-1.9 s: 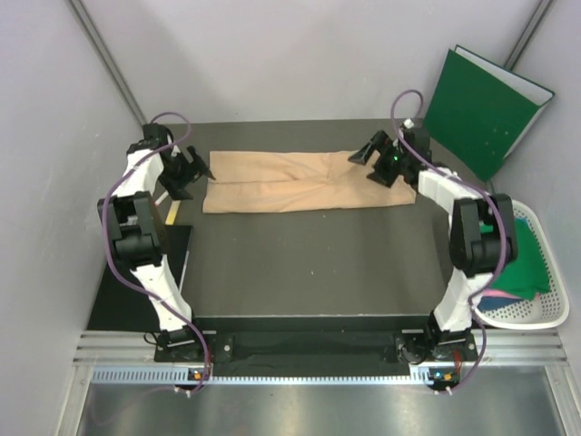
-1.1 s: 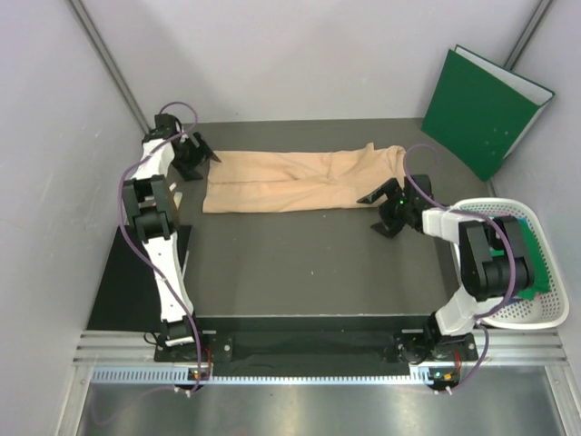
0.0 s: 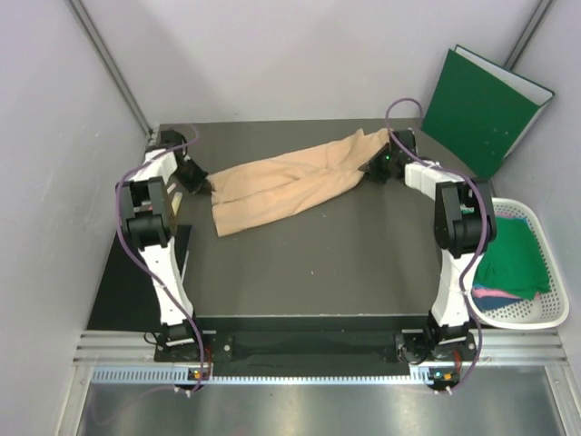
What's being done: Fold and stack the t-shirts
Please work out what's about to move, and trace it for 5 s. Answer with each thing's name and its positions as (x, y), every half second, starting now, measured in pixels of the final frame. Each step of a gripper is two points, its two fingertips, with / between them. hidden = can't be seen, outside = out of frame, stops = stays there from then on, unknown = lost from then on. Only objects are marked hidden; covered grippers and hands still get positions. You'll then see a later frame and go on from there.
peach t-shirt: (297, 181) (304, 201) (310, 212) (310, 213) (310, 213) (314, 215) (323, 223) (329, 225) stops
robot's left gripper: (214, 192)/(214, 192) (232, 251)/(232, 251) (231, 291)/(259, 275) (222, 267)/(251, 257) (227, 250)/(255, 243) (224, 245)/(252, 237) (225, 243)/(253, 234) (230, 264)/(257, 254) (253, 289)/(273, 282) (269, 298)/(287, 292) (281, 302)/(281, 302)
robot's right gripper: (361, 169)/(364, 173) (362, 169)/(366, 172) (355, 159)/(369, 167) (349, 203)/(368, 216) (314, 262)/(333, 269) (310, 291)/(311, 291) (346, 302)/(347, 302) (359, 287)/(378, 292) (366, 304)/(386, 312) (359, 308)/(376, 316) (361, 316)/(362, 316)

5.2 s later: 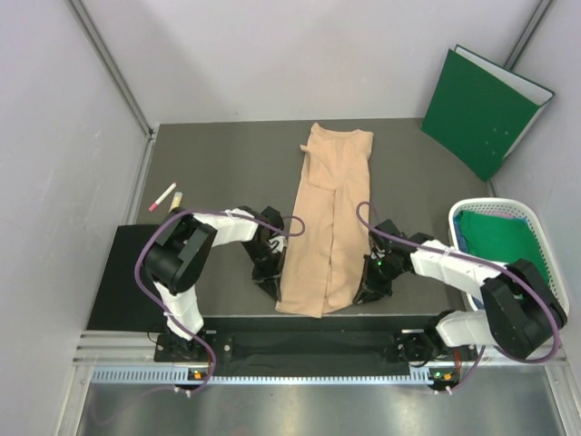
peach t-shirt: (330, 223) (331, 204) (332, 191) (333, 188) (333, 186) (333, 186) (333, 186) (333, 188) (333, 190) (333, 192) (331, 199)
robot's left gripper: (280, 300)/(280, 300) (294, 258)/(294, 258) (301, 218)/(301, 218) (302, 194)/(302, 194) (278, 189)/(300, 176) (272, 234)/(291, 224) (290, 235)/(301, 229) (293, 234)/(293, 234) (292, 239)/(292, 239) (292, 239)/(292, 239) (285, 251)/(285, 251)
robot's right gripper: (355, 301)/(357, 302) (346, 260)/(347, 260) (356, 230)/(357, 230) (357, 207)/(358, 207) (355, 181)/(374, 195) (363, 212)/(382, 226) (357, 236)/(373, 248) (358, 241)/(358, 241) (357, 247)/(373, 258) (358, 240)/(359, 241) (361, 252)/(362, 253)

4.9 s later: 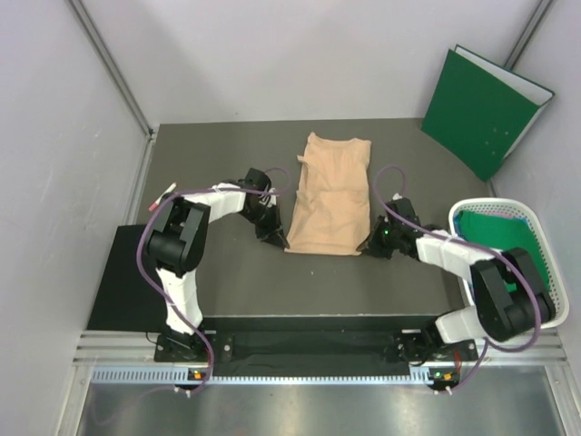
peach t-shirt: (331, 197) (331, 203) (332, 195) (334, 189) (334, 184) (333, 181) (332, 179) (332, 179) (330, 184) (330, 196) (330, 196)
robot's left gripper: (288, 247)/(288, 247) (283, 235)/(283, 235) (297, 195)/(297, 195) (303, 163)/(303, 163) (300, 144)/(300, 144) (288, 160)/(298, 139) (289, 190)/(303, 172) (301, 187)/(301, 187) (299, 191)/(299, 191) (290, 215)/(301, 203) (280, 187)/(298, 174)
robot's right gripper: (361, 248)/(362, 249) (363, 245)/(364, 246) (364, 209)/(365, 209) (367, 176)/(368, 176) (356, 149)/(362, 151) (357, 146)/(377, 156) (366, 173)/(386, 184) (360, 186)/(365, 189) (357, 196)/(359, 197) (359, 214)/(365, 218) (362, 185)/(379, 194)

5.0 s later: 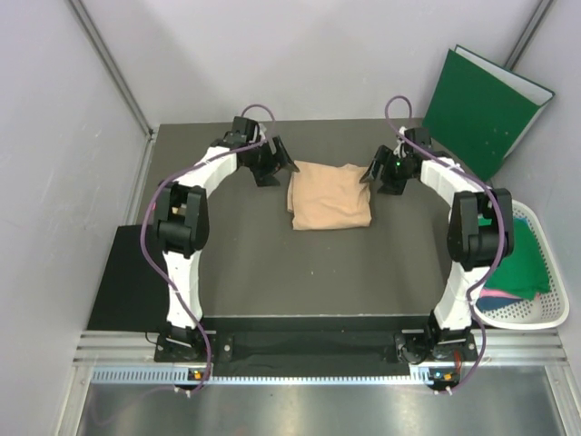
peach t-shirt: (330, 196) (330, 195) (331, 184) (332, 185) (332, 185) (331, 184) (329, 183) (329, 182) (332, 181) (383, 176) (392, 176)
robot's left gripper: (281, 184)/(298, 171) (294, 176)/(294, 176) (290, 172)/(290, 172) (278, 189)/(294, 175) (295, 206)/(313, 194) (299, 198)/(317, 186) (300, 195)/(317, 182) (298, 191)/(314, 179) (289, 194)/(307, 181) (280, 198)/(298, 185) (278, 201)/(297, 189)
robot's right gripper: (361, 182)/(378, 191) (360, 184)/(361, 184) (358, 158)/(360, 159) (355, 166)/(369, 174) (363, 182)/(379, 191) (350, 180)/(366, 188) (350, 186)/(352, 186) (350, 186)/(351, 186) (358, 185)/(359, 186) (414, 184)/(416, 185) (412, 144)/(440, 151)

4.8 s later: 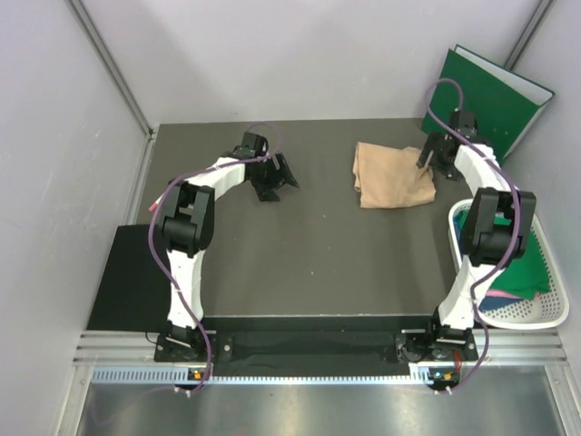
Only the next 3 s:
peach t-shirt: (392, 176) (392, 176) (393, 176) (400, 176) (421, 175) (435, 176) (437, 177)
robot's left gripper: (279, 199)/(298, 187) (277, 202)/(296, 191) (268, 207)/(288, 196) stops
robot's right gripper: (421, 167)/(446, 177) (369, 143)/(370, 143) (351, 179)/(351, 179) (369, 180)/(369, 180) (395, 179)/(396, 179) (412, 180)/(412, 180) (403, 163)/(418, 165)

